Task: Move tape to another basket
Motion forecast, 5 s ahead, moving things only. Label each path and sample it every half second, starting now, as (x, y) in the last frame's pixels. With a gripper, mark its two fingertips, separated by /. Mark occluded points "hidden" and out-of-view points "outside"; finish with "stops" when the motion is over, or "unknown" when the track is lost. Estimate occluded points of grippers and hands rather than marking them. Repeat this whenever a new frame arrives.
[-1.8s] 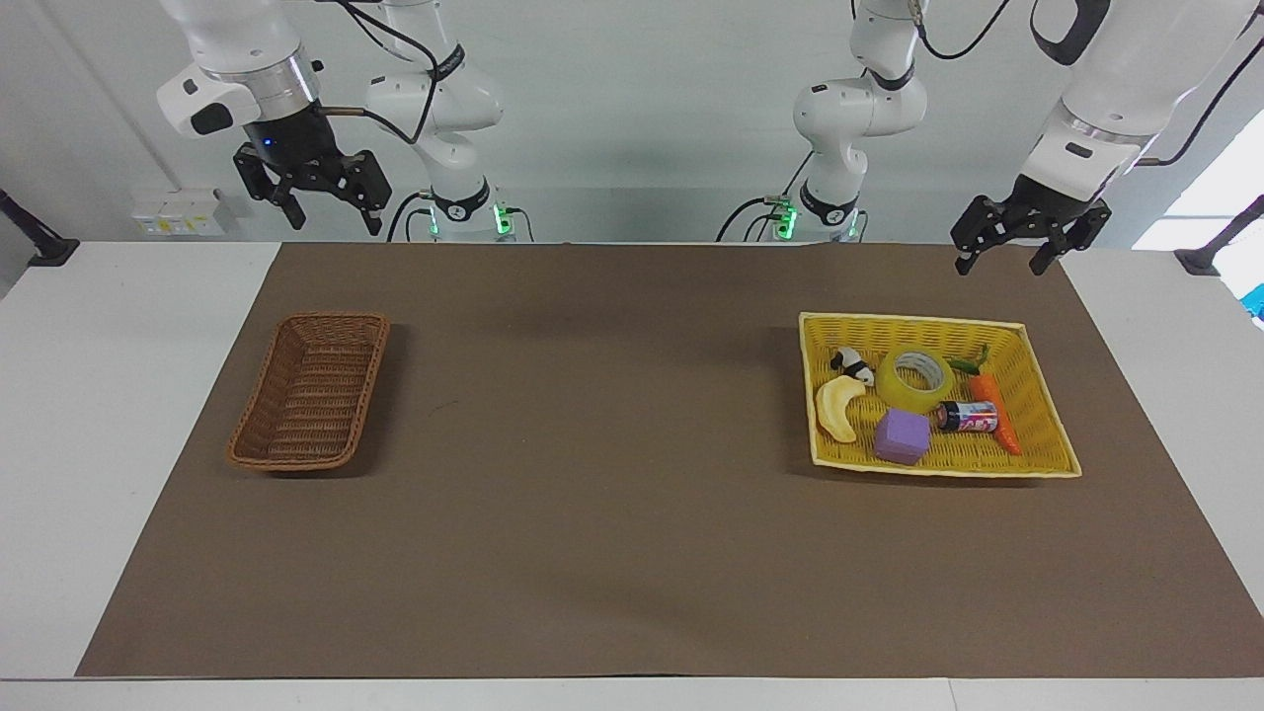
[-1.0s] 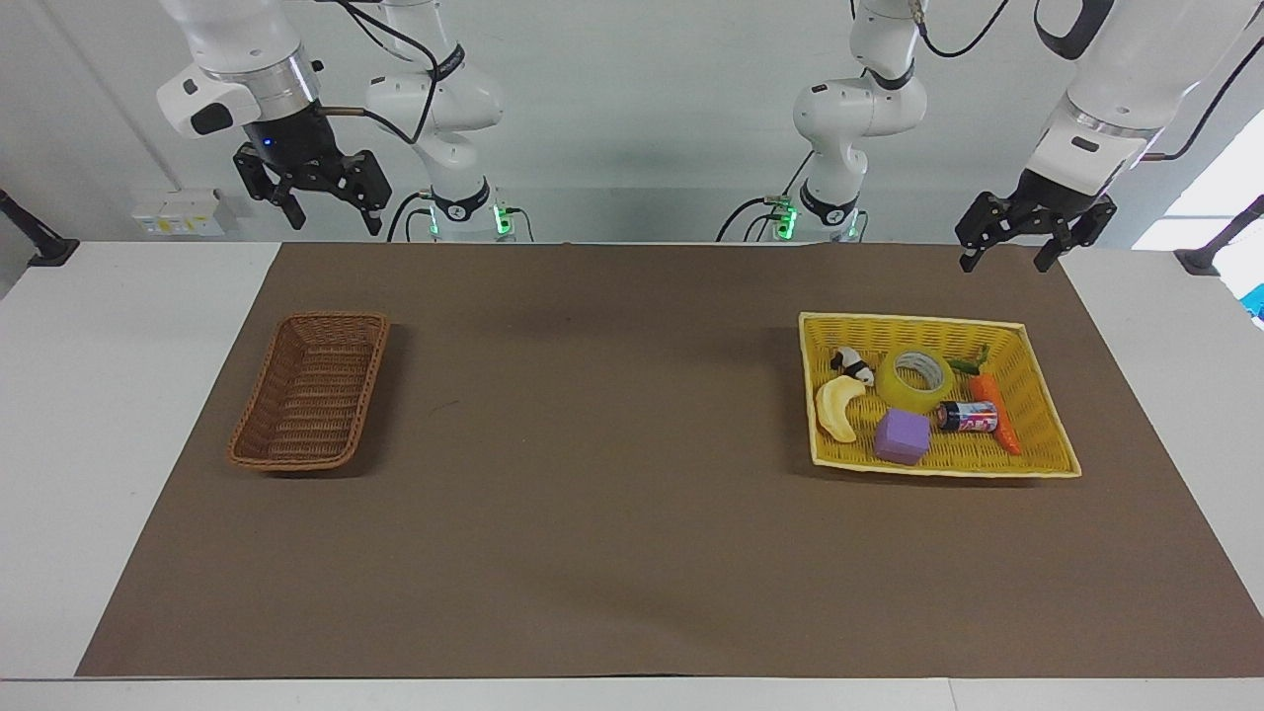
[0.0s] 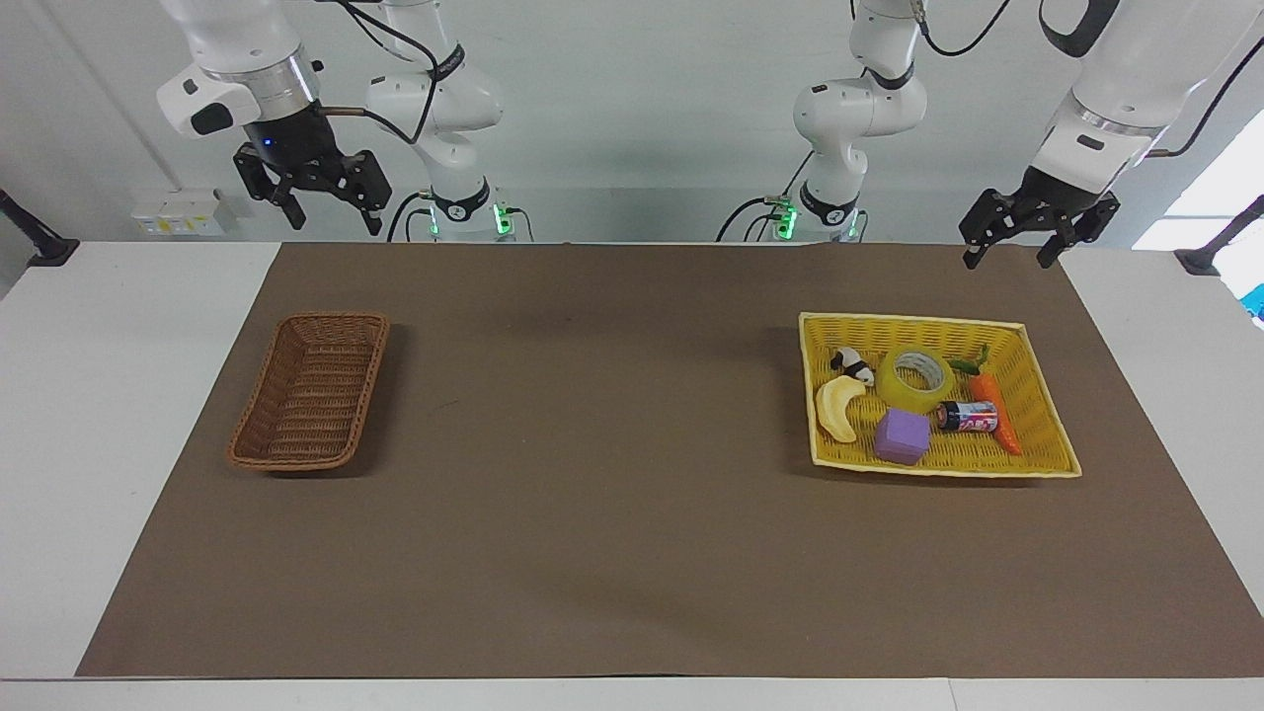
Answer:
robot's left gripper: (973, 263)/(1042, 261) (973, 260)/(1042, 259) (973, 260)/(1041, 258) (973, 259)/(1041, 257) (973, 259)/(1040, 257) (974, 252)/(1042, 250) (978, 273)/(1041, 268) (966, 315)/(1023, 309) (936, 347)/(988, 341) (909, 367)/(947, 363) (918, 371)/(928, 370)

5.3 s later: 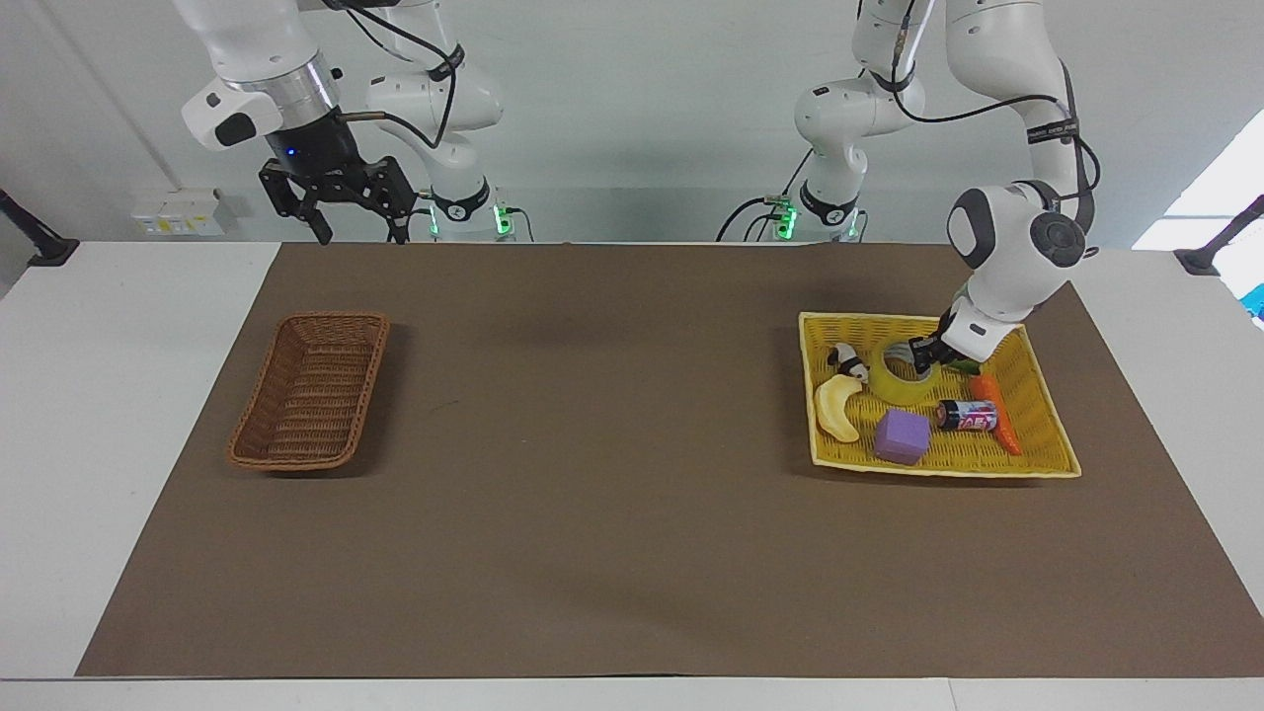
yellow tape roll: (905, 373) (920, 368) (931, 345) (895, 343) (816, 331) (757, 318) (729, 316) (705, 314) (705, 307) (705, 304) (690, 300)
robot's left gripper: (921, 370)/(932, 369) (942, 364)/(954, 362) (956, 346)/(968, 345) (880, 344)/(891, 345) (805, 331)/(816, 334) (754, 324)/(764, 328) (725, 325)/(735, 329) (720, 322)/(737, 328) (717, 307)/(754, 323) (723, 304)/(755, 319) (784, 322)/(821, 333)
robot's right gripper: (335, 240)/(405, 239) (403, 244)/(469, 232) (508, 256)/(564, 239) (623, 277)/(666, 258) (673, 301)/(717, 286) (685, 310)/(730, 293) (680, 314)/(721, 298) (694, 313)/(708, 308) (700, 309)/(700, 309) stops

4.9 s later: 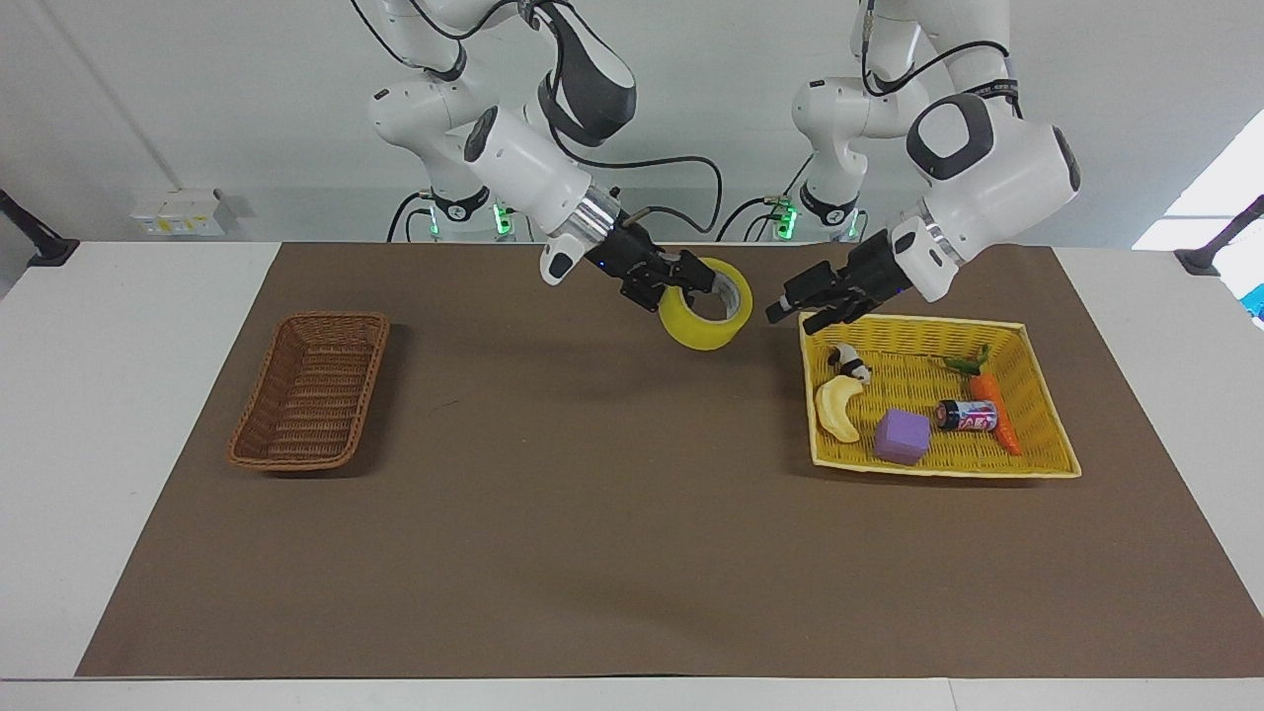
yellow tape roll: (705, 304) (574, 285) (351, 278) (304, 317) (306, 359) (307, 368) (300, 373) stops
robot's left gripper: (771, 318)/(804, 329) (840, 340)/(881, 344) (938, 345)/(980, 339) (978, 317)/(1038, 312) (994, 294)/(1059, 289) (994, 298)/(1058, 293) (983, 271)/(1050, 268) (1002, 258)/(1069, 253) stops
robot's right gripper: (698, 310)/(698, 310) (574, 281)/(574, 281) (340, 278)/(340, 278) (296, 324)/(296, 324) (306, 363)/(306, 363) (296, 369)/(323, 369) (275, 365)/(317, 364) (253, 360)/(301, 355) (260, 348)/(320, 344) (328, 310)/(392, 311) (325, 255)/(395, 257)

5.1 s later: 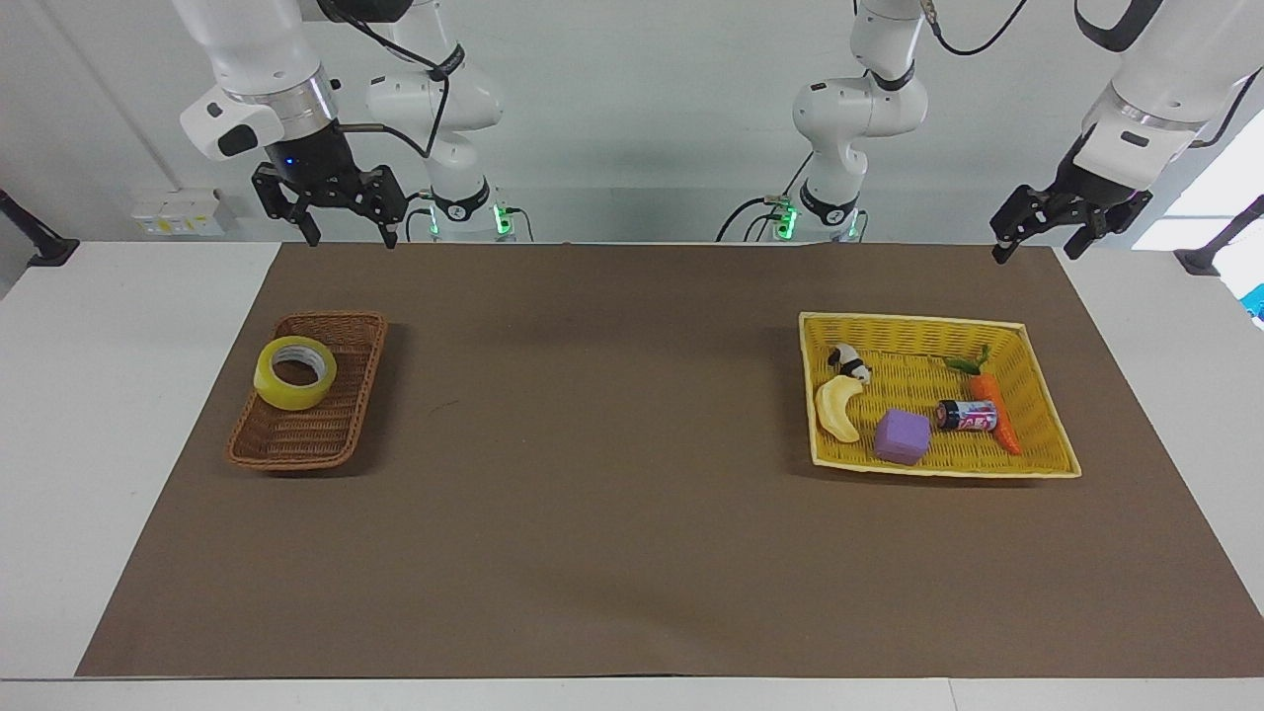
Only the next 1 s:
robot's right gripper: (320, 242)/(391, 245) (307, 241)/(378, 244) (287, 222)/(361, 224)

